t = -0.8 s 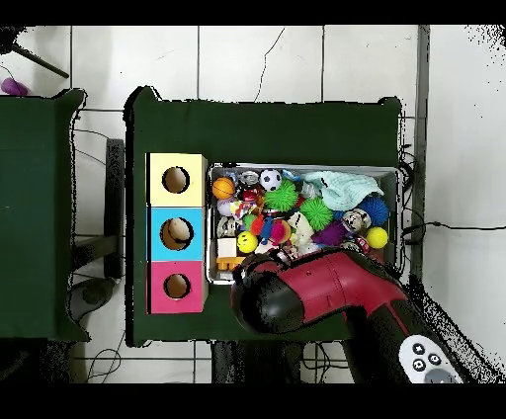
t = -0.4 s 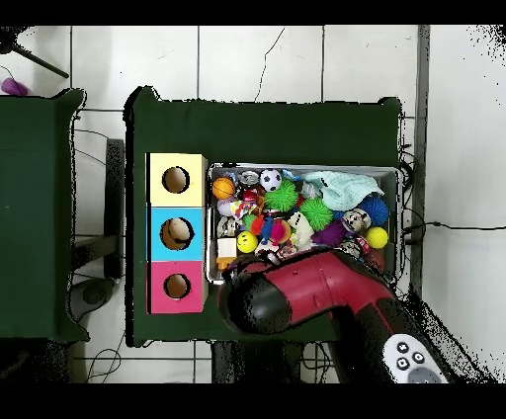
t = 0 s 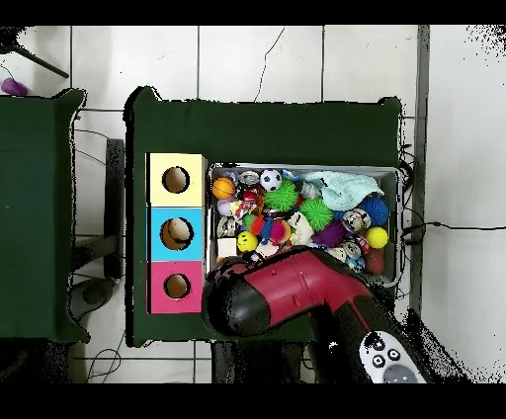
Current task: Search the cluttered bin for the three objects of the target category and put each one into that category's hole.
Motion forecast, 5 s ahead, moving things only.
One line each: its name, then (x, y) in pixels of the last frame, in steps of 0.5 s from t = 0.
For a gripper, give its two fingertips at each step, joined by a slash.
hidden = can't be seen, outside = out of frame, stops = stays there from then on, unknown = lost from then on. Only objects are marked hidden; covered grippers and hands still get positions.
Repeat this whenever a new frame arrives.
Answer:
gripper: (239, 260)/(239, 260) (247, 260)/(247, 260) (265, 260)/(265, 260) (284, 251)/(284, 251) (299, 235)/(299, 235) (307, 218)/(307, 218) (317, 209)/(317, 209) (322, 203)/(322, 203) (332, 213)/(332, 213) (334, 224)/(334, 224) (331, 232)/(331, 232)

